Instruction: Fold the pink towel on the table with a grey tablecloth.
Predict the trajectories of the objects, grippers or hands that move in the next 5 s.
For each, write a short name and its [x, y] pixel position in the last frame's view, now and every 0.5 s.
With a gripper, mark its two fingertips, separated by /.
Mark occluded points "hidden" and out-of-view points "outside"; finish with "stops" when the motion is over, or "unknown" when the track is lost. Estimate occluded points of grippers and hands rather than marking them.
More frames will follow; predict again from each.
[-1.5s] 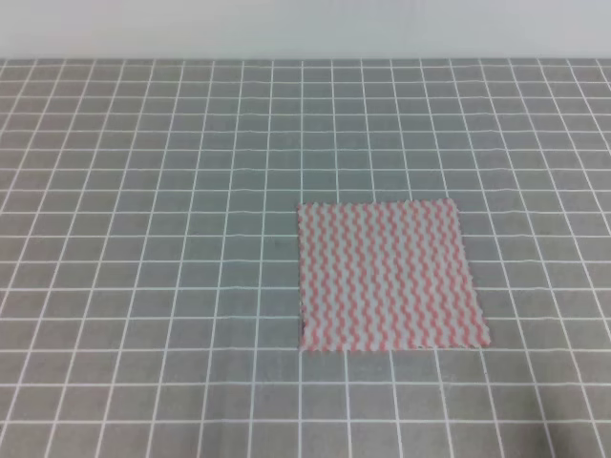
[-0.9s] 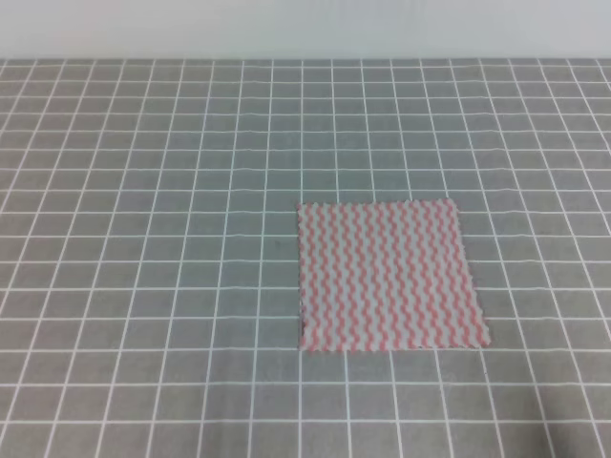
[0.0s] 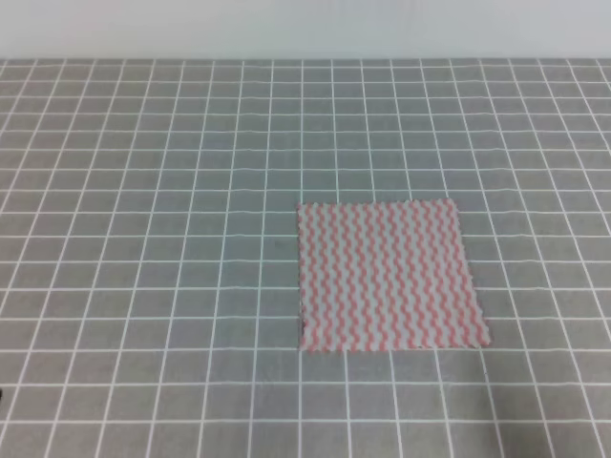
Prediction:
left gripper: outside outside outside [102, 307]/[97, 275] [200, 287]/[201, 256] [268, 281]/[257, 255] [280, 277]/[260, 246] [280, 277]/[260, 246] [279, 278]/[260, 247] [270, 302]/[267, 271] [283, 360]/[307, 326]
right gripper: outside outside outside outside [531, 290]/[531, 260] [482, 324]/[453, 299] [470, 331]/[444, 301] [470, 337]/[443, 307] [471, 335]/[441, 306] [461, 297]/[438, 276] [450, 274]/[434, 262]

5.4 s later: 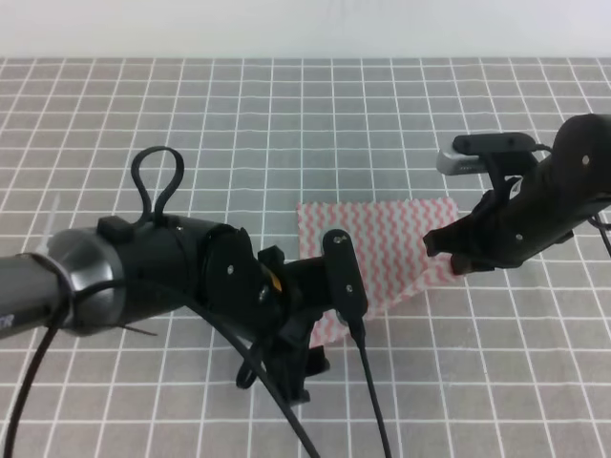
pink zigzag towel: [381, 263] [380, 260] [380, 258] [380, 255] [381, 251] [381, 248] [383, 246] [384, 244] [385, 240] [387, 237] [388, 235]
left gripper: [300, 394]/[326, 361] [305, 384]/[327, 353] [315, 358]/[330, 337] [323, 332]/[332, 319] [324, 301]/[332, 291] [326, 274]/[333, 266] [334, 259]/[340, 253] [332, 248]/[338, 242] [334, 235]/[340, 229] [337, 228]/[343, 223] [333, 226]/[339, 222]
right gripper: [447, 260]/[431, 249] [445, 254]/[430, 243] [444, 251]/[429, 241] [444, 249]/[429, 239] [445, 248]/[430, 239] [445, 247]/[430, 239] [443, 244]/[428, 236] [439, 240]/[425, 234] [437, 235]/[424, 230] [442, 225]/[432, 220] [444, 217]/[434, 212]

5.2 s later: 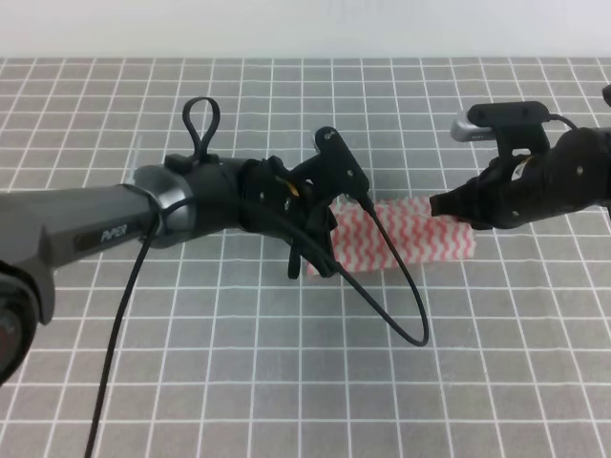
pink zigzag towel: [388, 235] [387, 232] [387, 233] [386, 234] [385, 233] [385, 233] [383, 233] [382, 234] [376, 231] stops
left gripper: [330, 225]/[336, 220] [330, 226]/[336, 221] [330, 226]/[336, 221] [329, 225]/[335, 220] [325, 221]/[331, 216] [321, 216]/[326, 211] [316, 213]/[322, 207] [312, 215]/[318, 209] [301, 219]/[307, 206] [296, 220]/[303, 195] [311, 231]/[315, 196]
right gripper: [443, 215]/[433, 209] [438, 205]/[430, 199] [437, 209]/[428, 203] [435, 212]/[426, 206] [430, 210]/[422, 205] [426, 209]/[418, 203] [423, 209]/[414, 203] [421, 213]/[412, 207] [425, 213]/[413, 204] [431, 217]/[415, 203] [436, 230]/[417, 213]

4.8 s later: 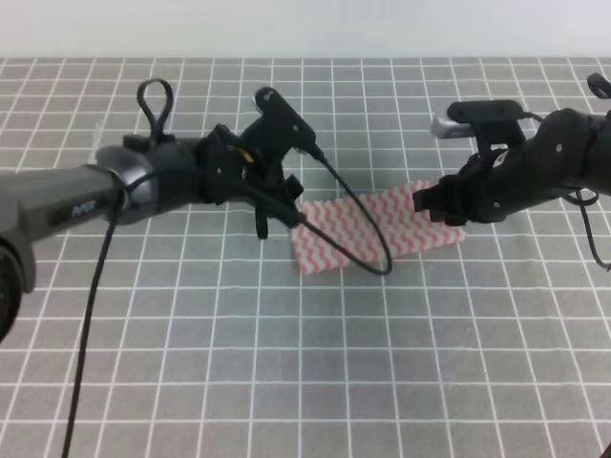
pink zigzag towel: [374, 228] [374, 228] [376, 228] [376, 228] [376, 229] [375, 229] [371, 229] [352, 234] [336, 238] [330, 240] [326, 243]
left gripper: [293, 221]/[301, 189] [337, 245]/[336, 207] [335, 274]/[327, 232] [335, 274]/[327, 232] [335, 274]/[327, 232] [335, 274]/[327, 232] [335, 274]/[327, 232] [312, 244]/[304, 201] [292, 212]/[287, 171] [285, 194]/[283, 157] [284, 193]/[281, 156]
right gripper: [434, 219]/[416, 202] [439, 245]/[417, 229] [443, 232]/[420, 218] [440, 233]/[421, 215] [438, 234]/[422, 212] [437, 232]/[419, 208] [429, 214]/[409, 192] [396, 208]/[382, 188] [362, 208]/[351, 189] [328, 218]/[318, 197] [305, 241]/[296, 221]

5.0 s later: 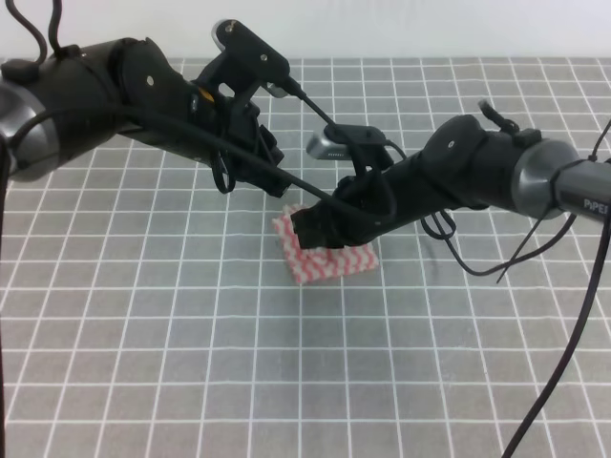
left gripper: [284, 193]/[281, 156] [284, 192]/[281, 155] [278, 190]/[276, 152] [277, 188]/[275, 152] [284, 203]/[280, 169] [294, 265]/[286, 230] [275, 239]/[268, 200] [174, 151]/[175, 82] [36, 221]/[53, 97] outside outside
right gripper: [305, 243]/[295, 223] [297, 252]/[289, 230] [296, 252]/[291, 228] [309, 236]/[307, 212] [332, 222]/[329, 201] [344, 246]/[339, 223] [367, 181]/[361, 160] [469, 84]/[458, 46] [604, 126]/[582, 63] outside outside

